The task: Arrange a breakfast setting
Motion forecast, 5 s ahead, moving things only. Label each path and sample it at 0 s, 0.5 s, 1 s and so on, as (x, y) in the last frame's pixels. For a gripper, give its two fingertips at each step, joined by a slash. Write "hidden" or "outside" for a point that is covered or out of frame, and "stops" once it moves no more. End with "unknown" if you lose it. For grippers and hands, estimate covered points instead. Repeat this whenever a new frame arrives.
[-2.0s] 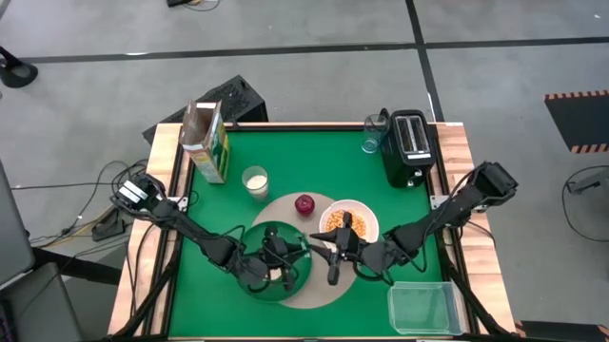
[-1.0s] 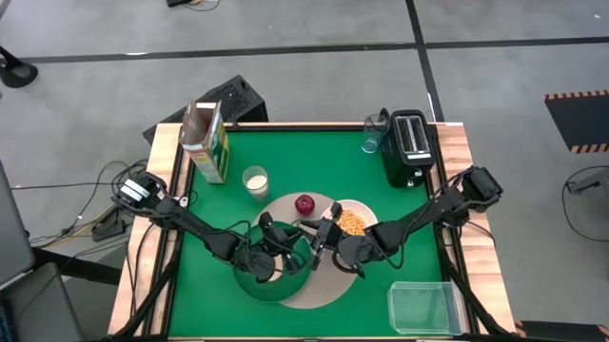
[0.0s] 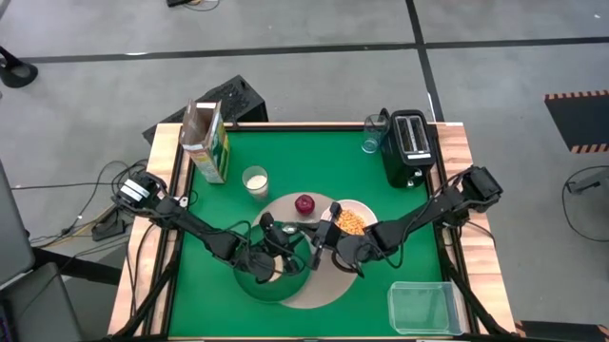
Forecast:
robot's left gripper: (302, 230)/(304, 234) (301, 231)/(304, 237) (298, 234)/(301, 241) (282, 227)/(288, 242) (269, 220)/(275, 235) (271, 227)/(272, 244) (284, 221)/(289, 238) (290, 226)/(291, 233) (288, 230)/(288, 230) (288, 227)/(288, 227) (289, 215)/(289, 215)
robot's right gripper: (296, 223)/(296, 223) (296, 225)/(296, 225) (296, 225)/(296, 225) (296, 225)/(296, 225) (296, 227)/(296, 227) (296, 228)/(296, 228) (296, 228)/(296, 228) (296, 229)/(296, 229) (296, 236)/(297, 231) (305, 256)/(308, 246) (298, 232)/(303, 224)

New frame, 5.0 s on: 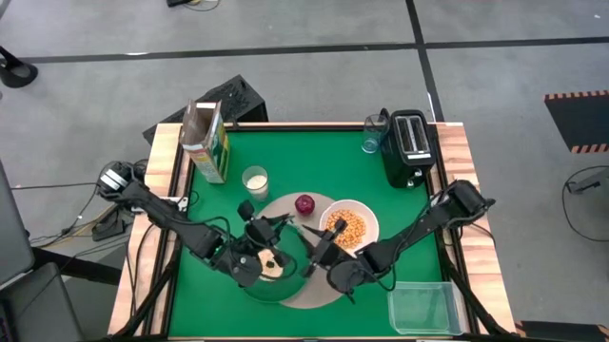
spoon with light teal handle: (296, 231) (296, 228) (296, 228) (296, 227) (300, 228) (318, 230) (349, 229) (379, 234) (395, 233) (392, 232) (385, 233)
robot's left gripper: (289, 215)/(289, 215) (290, 213)/(290, 213) (290, 212)/(290, 212) (290, 212)/(290, 212) (282, 216)/(287, 226) (245, 219)/(250, 229) (239, 227)/(242, 236) stops
robot's right gripper: (298, 232)/(303, 224) (293, 223)/(299, 216) (293, 219)/(297, 215) (294, 218)/(296, 216) (294, 218)/(295, 216) (304, 217)/(305, 215) (348, 226)/(349, 224) (375, 235)/(376, 234) (396, 229)/(398, 229) (391, 231)/(393, 230) (381, 232)/(383, 231)

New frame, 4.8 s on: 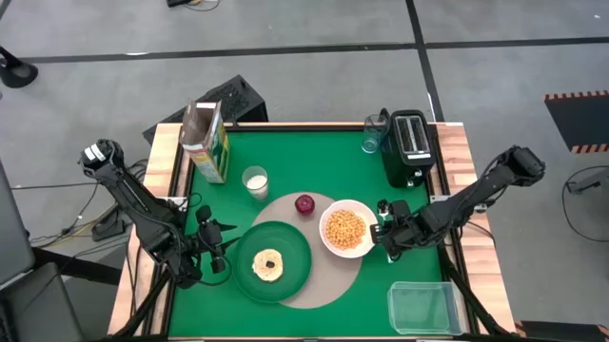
robot's left gripper: (237, 227)/(239, 236) (237, 227)/(239, 236) (237, 227)/(240, 237) (237, 228)/(240, 237) (237, 228)/(240, 237) (237, 228)/(240, 237) (237, 228)/(240, 238) (237, 230)/(240, 240) (250, 226)/(251, 236) (265, 211)/(264, 221) (252, 198)/(252, 198)
robot's right gripper: (385, 231)/(387, 230) (379, 234)/(381, 234) (380, 234)/(382, 233) (379, 233)/(382, 233) (380, 233)/(382, 233) (378, 233)/(383, 233) (379, 234)/(386, 233) (380, 232)/(386, 230) (366, 216)/(367, 210) (352, 198)/(353, 190) (355, 192)/(355, 190)

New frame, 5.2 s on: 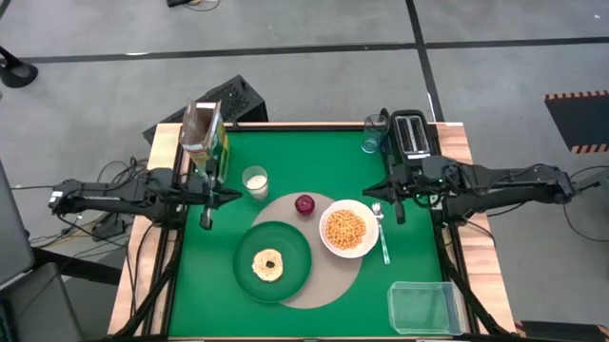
robot's right gripper: (362, 193)/(362, 192) (375, 196)/(375, 195) (383, 196)/(382, 195) (385, 197)/(385, 196) (382, 200)/(381, 199) stops

